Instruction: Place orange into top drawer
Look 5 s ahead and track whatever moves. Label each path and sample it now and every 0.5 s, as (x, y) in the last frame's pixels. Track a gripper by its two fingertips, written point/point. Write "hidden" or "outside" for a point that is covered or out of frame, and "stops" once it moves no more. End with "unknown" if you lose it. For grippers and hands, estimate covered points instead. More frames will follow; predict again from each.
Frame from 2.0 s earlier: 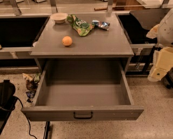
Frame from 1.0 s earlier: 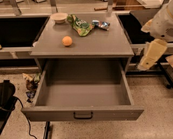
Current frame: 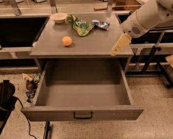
robot gripper: (112, 54)/(110, 52) (108, 52)/(107, 49) (100, 48)/(98, 45) (90, 44)/(89, 41) (85, 42)/(84, 39) (82, 43)/(81, 38) (75, 43)/(75, 39) (70, 44)/(70, 39) (64, 47)/(65, 40) (63, 47)/(64, 40) (62, 48)/(64, 40)

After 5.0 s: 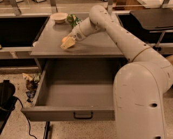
orange: (67, 41) (67, 40) (67, 36) (67, 37) (68, 42) (69, 48) (70, 54) (74, 64) (78, 74) (83, 82) (86, 84)
robot gripper: (62, 48)/(64, 40) (64, 44)/(64, 38) (64, 40)/(64, 33) (63, 41)/(64, 34) (64, 46)/(65, 38) (65, 52)/(67, 44) (66, 59)/(68, 50) (69, 68)/(72, 59) (72, 78)/(76, 69) (78, 85)/(81, 77) (82, 88)/(85, 81)

